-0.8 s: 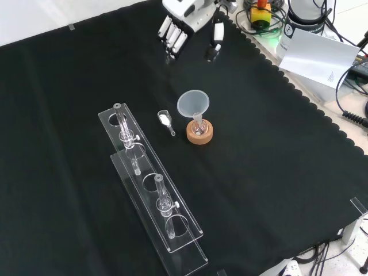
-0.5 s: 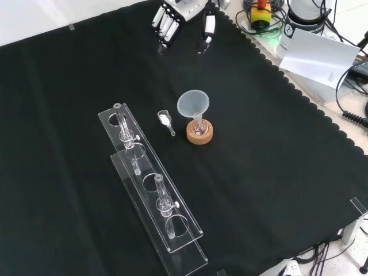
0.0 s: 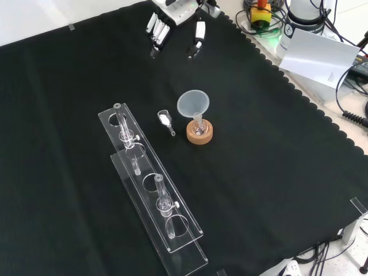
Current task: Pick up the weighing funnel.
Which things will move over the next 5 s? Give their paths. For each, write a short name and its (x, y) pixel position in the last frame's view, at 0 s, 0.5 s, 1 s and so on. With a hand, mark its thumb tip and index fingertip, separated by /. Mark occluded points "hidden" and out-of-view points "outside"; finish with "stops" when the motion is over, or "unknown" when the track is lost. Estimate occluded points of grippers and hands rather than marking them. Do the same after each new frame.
white five-fingered robot hand: (190, 57)/(153, 56) (187, 74)/(152, 75) (179, 92)/(145, 94) (174, 103)/(142, 107) (175, 109)/(145, 113) (176, 114)/(147, 118) (176, 115)/(147, 120) (175, 117)/(148, 122) stops

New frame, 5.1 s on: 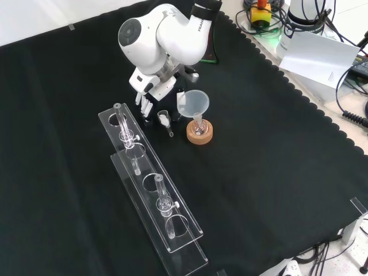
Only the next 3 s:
glass weighing funnel with white powder: (165, 121) (165, 119) (166, 117) (165, 115) (163, 109) (160, 97) (161, 79)
white five-fingered robot hand: (175, 119)/(148, 124) (175, 118)/(151, 122) (174, 116)/(155, 119) (173, 114)/(156, 116) (171, 109)/(154, 110) (171, 97)/(151, 97) (171, 79)/(151, 79)

